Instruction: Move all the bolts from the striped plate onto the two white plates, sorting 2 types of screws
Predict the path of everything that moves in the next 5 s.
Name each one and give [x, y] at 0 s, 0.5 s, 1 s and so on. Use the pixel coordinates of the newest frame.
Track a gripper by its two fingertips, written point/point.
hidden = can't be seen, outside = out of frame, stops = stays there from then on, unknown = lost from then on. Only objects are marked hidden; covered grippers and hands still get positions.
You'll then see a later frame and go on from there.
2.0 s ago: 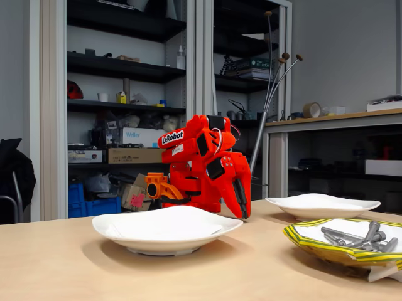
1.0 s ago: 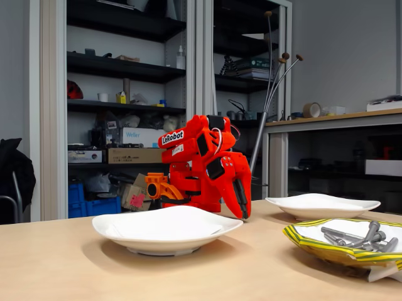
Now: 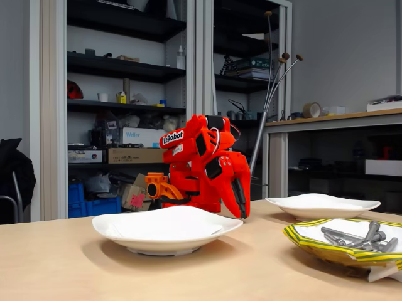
long steel bolt: [369, 235] [369, 235] [369, 235] [369, 235] [369, 235] [369, 235] [362, 237] [353, 232] [348, 218] [311, 198] [232, 174]
long steel bolt: [366, 241] [366, 241] [366, 241] [366, 241] [366, 241] [366, 241] [362, 241] [358, 236] [352, 224] [312, 208] [234, 182]
short steel bolt: [359, 245] [359, 245] [359, 245] [359, 245] [359, 245] [359, 245] [359, 245] [349, 244] stops
short steel bolt: [374, 246] [374, 246] [374, 246] [374, 246] [374, 246] [374, 246] [372, 247] [366, 247] stops
gripper: [245, 221]/[245, 221] [260, 175]/[260, 175] [332, 175]/[329, 172] [376, 181]/[379, 179] [357, 203]/[383, 191] [354, 234]/[386, 227] [367, 246]/[370, 245] [363, 238]/[363, 238] [363, 217]/[364, 217] [324, 198]/[324, 198] [249, 176]/[249, 176]

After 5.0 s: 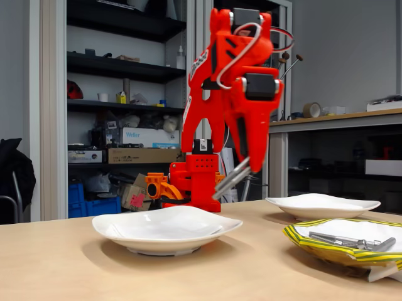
long steel bolt: [232, 174] [174, 198] [176, 223] stops
long steel bolt: [234, 182] [173, 207] [172, 230] stops
short steel bolt: [349, 244] [349, 244] [349, 244] [349, 244] [349, 244] [351, 244] [353, 243] [350, 225] [335, 200] [317, 191] hidden
gripper: [249, 176]/[249, 176] [187, 205]/[187, 205] [190, 212]/[191, 216] [262, 202]/[268, 204] [344, 220]/[343, 219] [353, 239]/[351, 240] [363, 253]/[363, 253] [358, 231]/[358, 231] [347, 205]/[347, 205] [322, 197]/[322, 197] [327, 192]/[324, 193]

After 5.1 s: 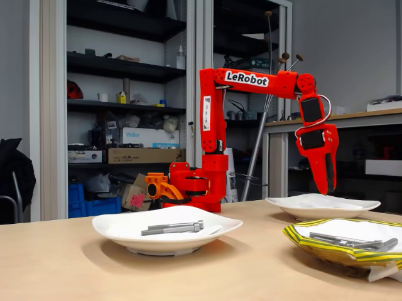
short steel bolt: [367, 245] [367, 245] [367, 245] [367, 245] [366, 245] [361, 241] [353, 220] [340, 196] [322, 184] [312, 208] [313, 208]
gripper: [331, 192]/[327, 194] [365, 194]/[365, 195] [383, 208]/[387, 206] [375, 228]/[377, 227] [371, 248]/[373, 248] [369, 245]/[369, 245] [359, 234]/[359, 234] [353, 194]/[353, 194] [330, 187]/[330, 187] [333, 185]/[328, 189] [371, 189]/[372, 188]

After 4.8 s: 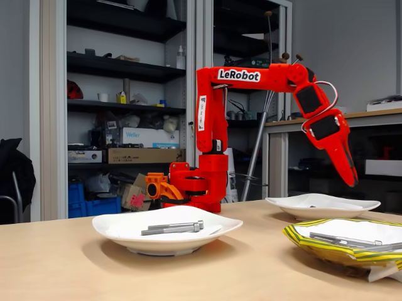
long steel bolt: [345, 240] [345, 240] [345, 240] [346, 240] [350, 241] [340, 234] [327, 223] [314, 213] [320, 225] [332, 241] [332, 241]
short steel bolt: [330, 241] [330, 241] [330, 241] [331, 241] [333, 242] [334, 242] [334, 242] [334, 242] [335, 240] [343, 241] [351, 245]
gripper: [356, 185]/[353, 186] [379, 203]/[382, 201] [372, 230]/[375, 229] [362, 240]/[364, 241] [375, 255]/[375, 255] [362, 240]/[362, 240] [348, 226]/[348, 226] [329, 199]/[329, 199] [327, 196]/[327, 196] [348, 233]/[348, 233] [340, 234]/[342, 235]

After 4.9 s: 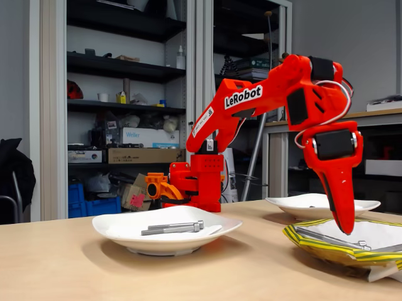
long steel bolt: [332, 241] [332, 240] [329, 234] [321, 222] [277, 192] [203, 192] [149, 221] [137, 230] stops
gripper: [346, 232]/[348, 232] [320, 240]/[320, 241] [323, 251]/[323, 251] [309, 217]/[309, 217] [274, 187]/[274, 187] [185, 185]/[185, 185] [168, 193]/[161, 196] [225, 190]/[222, 192] [335, 216]/[337, 215] [360, 248]/[368, 247] [370, 263]/[378, 262]

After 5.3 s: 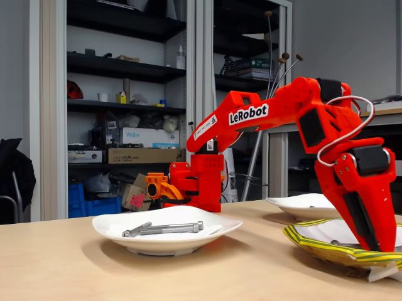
long steel bolt: [384, 251] [357, 234] [329, 218] [273, 232] [250, 254] [249, 255] [247, 253] [244, 254] [234, 247] [228, 245] [223, 248]
gripper: [374, 265]/[375, 265] [355, 247]/[355, 247] [328, 215]/[328, 215] [268, 196]/[268, 196] [263, 210]/[267, 211] [246, 235]/[252, 239] [246, 265]/[252, 271] [244, 258]/[244, 258] [240, 226]/[240, 226] [233, 209]/[233, 209] [245, 226]/[251, 228]

